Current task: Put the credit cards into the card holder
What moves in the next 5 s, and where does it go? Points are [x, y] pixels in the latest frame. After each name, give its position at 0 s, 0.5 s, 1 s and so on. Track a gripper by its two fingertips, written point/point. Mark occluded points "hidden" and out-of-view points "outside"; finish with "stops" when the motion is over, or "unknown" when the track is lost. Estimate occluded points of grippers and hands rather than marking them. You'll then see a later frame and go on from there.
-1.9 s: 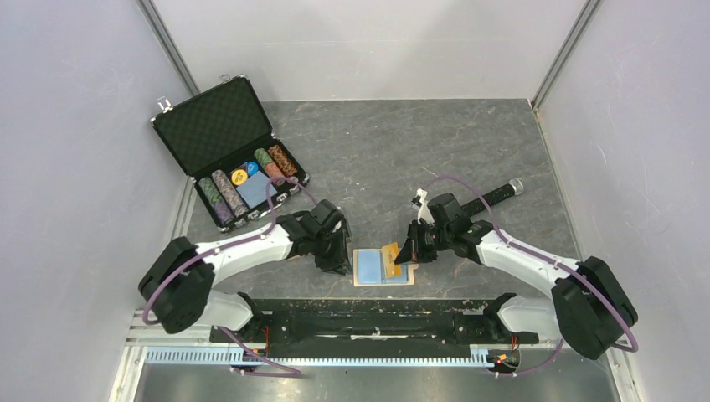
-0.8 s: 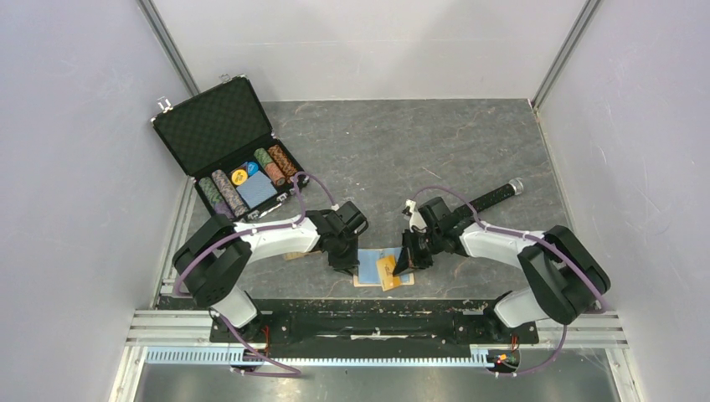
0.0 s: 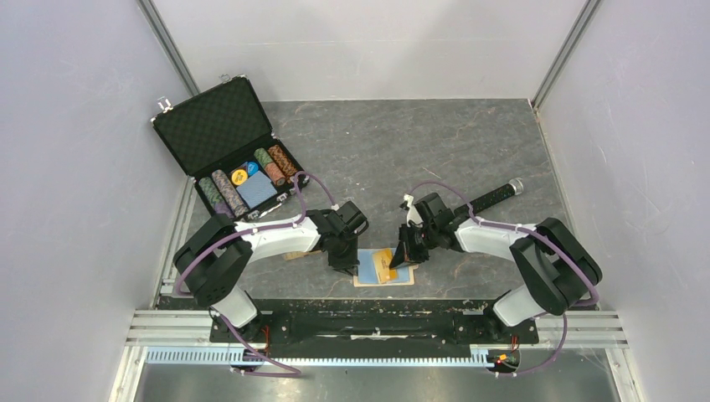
orange credit card: [385, 267] [380, 267] [376, 267] [374, 267] stops
robot's left gripper: [354, 273]/[356, 273] [354, 273]/[356, 273] [355, 274]/[355, 274] [355, 274]/[355, 274] [355, 274]/[355, 274] [351, 272]/[360, 272] [346, 271]/[362, 268] [354, 263]/[370, 256] [343, 251]/[363, 243] [337, 260]/[358, 252] [344, 270]/[364, 261]
robot's right gripper: [391, 266]/[391, 266] [385, 267]/[385, 267] [378, 268]/[380, 268] [378, 265]/[387, 265] [375, 269]/[377, 269] [371, 263]/[380, 261] [381, 258]/[387, 257] [397, 260]/[398, 260] [400, 260]/[402, 259] [405, 256]/[406, 256] [405, 265]/[405, 265]

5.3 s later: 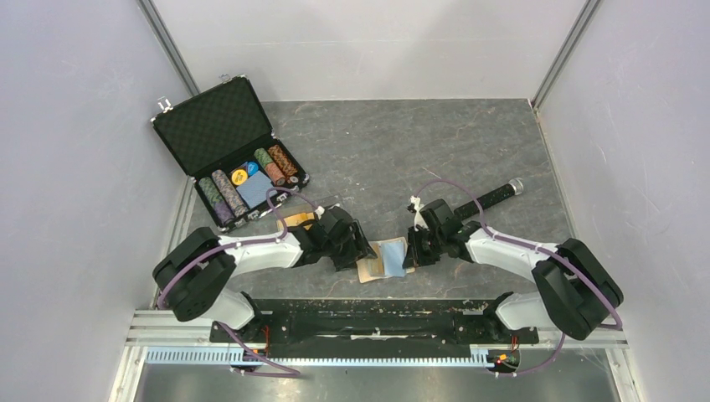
orange credit card: [372, 262] [373, 261] [375, 260] [360, 262] [349, 268] hidden hidden hidden hidden hidden hidden
tan card holder with blue sleeves: [385, 260] [386, 259] [388, 258] [373, 264] [364, 270] stops
robot's left gripper: [359, 264]/[376, 255] [360, 261]/[374, 254] [373, 261]/[375, 260] [362, 260]/[362, 260] [346, 257]/[354, 259] [361, 263]/[382, 268] [365, 272]/[389, 274] [371, 266]/[389, 265] [377, 265]/[385, 265] [382, 265]/[382, 265] [372, 256]/[387, 255]
robot's right gripper: [404, 267]/[404, 267] [404, 266]/[404, 266] [405, 265]/[405, 265] [399, 251]/[404, 250] [401, 254]/[407, 253] [401, 255]/[407, 254] [394, 251]/[399, 250] [378, 246]/[378, 246] [383, 255]/[383, 255] [384, 256]/[384, 256] [388, 247]/[388, 247]

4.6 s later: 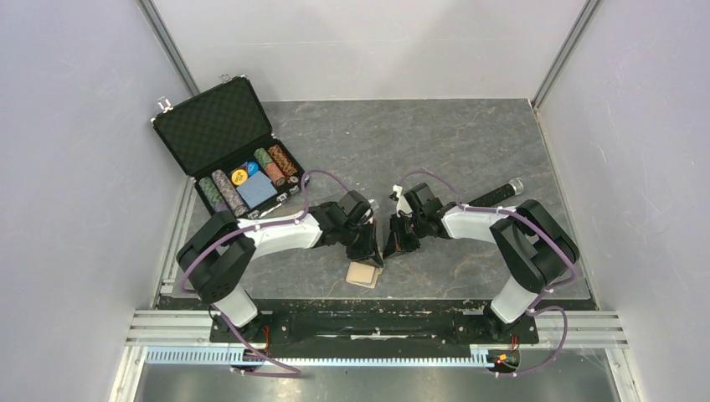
robot's left gripper: [382, 265]/[382, 265] [372, 253]/[386, 252] [365, 266]/[365, 266] [374, 268]/[375, 268] [377, 261]/[386, 260] [384, 262]/[385, 262] [374, 260]/[374, 260] [372, 265]/[372, 265] [374, 266]/[374, 266] [374, 265]/[374, 265] [373, 258]/[375, 258]
robot's right gripper: [384, 256]/[384, 256] [386, 242]/[386, 242] [375, 237]/[375, 237] [374, 251]/[374, 251] stops

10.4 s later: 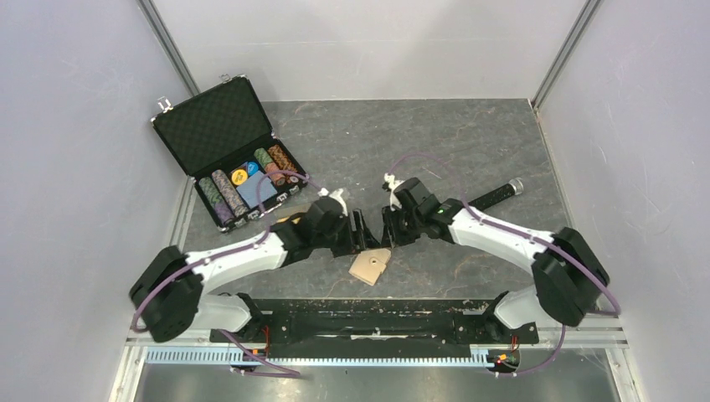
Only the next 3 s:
robot's left gripper: [361, 249]/[379, 244] [325, 239]/[339, 226] [312, 245]/[324, 227] [283, 223]/[305, 207] [264, 196]/[295, 189] [248, 213]/[278, 208] [252, 194]/[281, 192]
robot's right gripper: [383, 244]/[387, 243] [399, 228]/[421, 229] [400, 222]/[423, 226] [417, 216]/[445, 216] [442, 197]/[475, 195] [472, 224]/[505, 226] [489, 189]/[523, 197]

